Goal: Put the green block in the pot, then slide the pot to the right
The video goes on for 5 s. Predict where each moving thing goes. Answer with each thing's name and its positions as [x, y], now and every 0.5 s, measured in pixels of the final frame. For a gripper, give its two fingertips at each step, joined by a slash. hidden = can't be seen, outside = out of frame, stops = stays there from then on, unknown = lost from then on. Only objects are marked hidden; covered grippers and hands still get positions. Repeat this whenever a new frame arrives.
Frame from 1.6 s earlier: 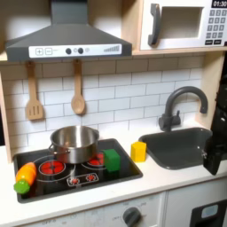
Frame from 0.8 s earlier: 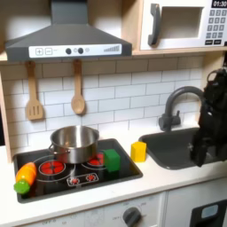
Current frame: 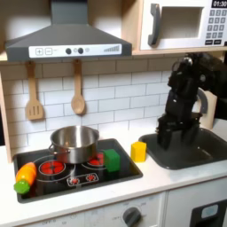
gripper: [164, 148]/[183, 144] [147, 142]/[165, 138] [132, 139]/[150, 135] [116, 139]/[134, 135] [108, 141]/[126, 137] [107, 146]/[124, 142] [108, 149]/[124, 145] [105, 153]/[121, 149] [101, 156]/[117, 152] [101, 162]/[117, 158] [102, 166]/[118, 162]

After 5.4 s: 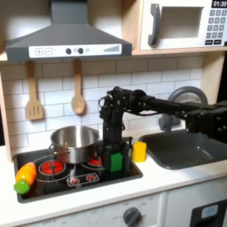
green block: [115, 161] [116, 152] [116, 139] [109, 131] [96, 127] [86, 124] [82, 130] [80, 129] [79, 149] [79, 149] [84, 149]
silver metal pot: [74, 144] [74, 144] [74, 144] [74, 144] [74, 144] [74, 144] [74, 144] [74, 144] [74, 144] [74, 144] [79, 145]
gripper: [106, 168]/[117, 165] [109, 165]/[118, 163] [109, 151]/[118, 149] [101, 129]/[109, 127] [86, 125]/[95, 123] [76, 131]/[85, 130] [72, 134]/[80, 132] [70, 132]/[79, 130] [66, 135]/[83, 133] [67, 141]/[84, 138] [75, 148]/[92, 145]

